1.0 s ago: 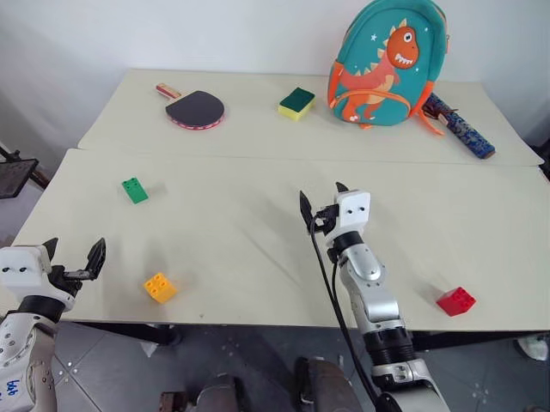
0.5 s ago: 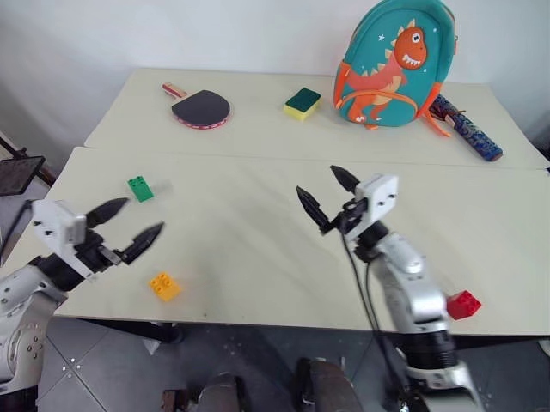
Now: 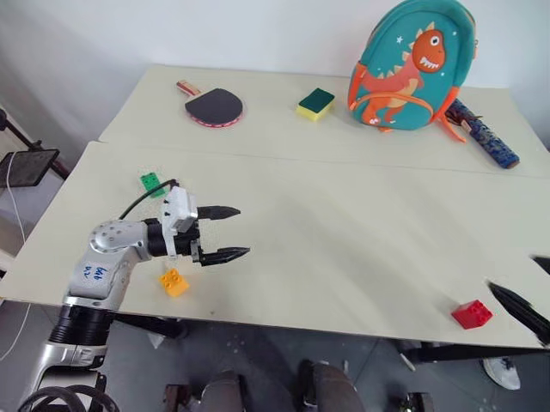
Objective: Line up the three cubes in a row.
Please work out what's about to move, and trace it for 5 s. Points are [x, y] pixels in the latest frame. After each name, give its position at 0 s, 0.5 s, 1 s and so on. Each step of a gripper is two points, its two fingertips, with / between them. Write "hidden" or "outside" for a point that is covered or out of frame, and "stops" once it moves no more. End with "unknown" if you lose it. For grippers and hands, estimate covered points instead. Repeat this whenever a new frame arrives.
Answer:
red toy brick: [472, 314] [457, 301] [467, 307] [382, 257] [323, 252] [324, 253] stops
green toy brick: [153, 185] [141, 191] [150, 186] [135, 191] [137, 189] [139, 189] [147, 186] [145, 186] [150, 184] [163, 185] [211, 212]
yellow toy brick: [174, 282] [165, 287] [172, 282] [161, 288] [163, 286] [164, 286] [168, 280] stops
left gripper: [241, 212]/[250, 249] [256, 222]/[262, 260] [261, 224]/[265, 264] [244, 219]/[249, 259] [236, 225]/[246, 265] [132, 204]/[163, 231] [52, 239]/[95, 239] [110, 179]/[146, 173] [133, 183]/[163, 176] [154, 182]/[171, 178] [212, 200]/[222, 209]
right gripper: [487, 282]/[530, 257] [497, 317]/[527, 285] [452, 315]/[469, 293] [375, 270]/[381, 246] [321, 263]/[319, 241] [345, 259]/[342, 218] [354, 239]/[369, 200] [350, 241]/[363, 200] [346, 245]/[358, 204] [348, 247]/[361, 206] [361, 253]/[377, 212]

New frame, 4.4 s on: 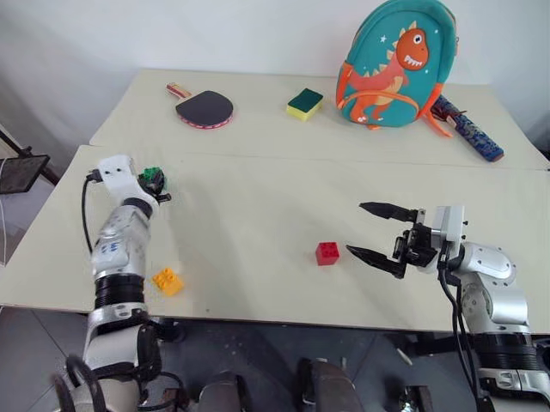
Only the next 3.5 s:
green toy brick: [154, 179] [201, 207] [249, 234] [277, 251] [279, 250] [276, 250] stops
yellow toy brick: [168, 282] [169, 281] [170, 281] [169, 281] [172, 280] [168, 282] [177, 276] [225, 245]
left gripper: [143, 179]/[161, 172] [200, 196]/[212, 203] [258, 214]/[263, 234] [269, 218]/[273, 254] [172, 247]/[190, 278] [139, 266]/[163, 294] [174, 263]/[189, 281] [225, 233]/[232, 254]
right gripper: [345, 245]/[358, 204] [358, 251]/[374, 211] [371, 257]/[389, 217] [368, 265]/[384, 224] [336, 283]/[338, 235] [320, 293]/[315, 240] [330, 290]/[331, 239] [344, 277]/[350, 231]

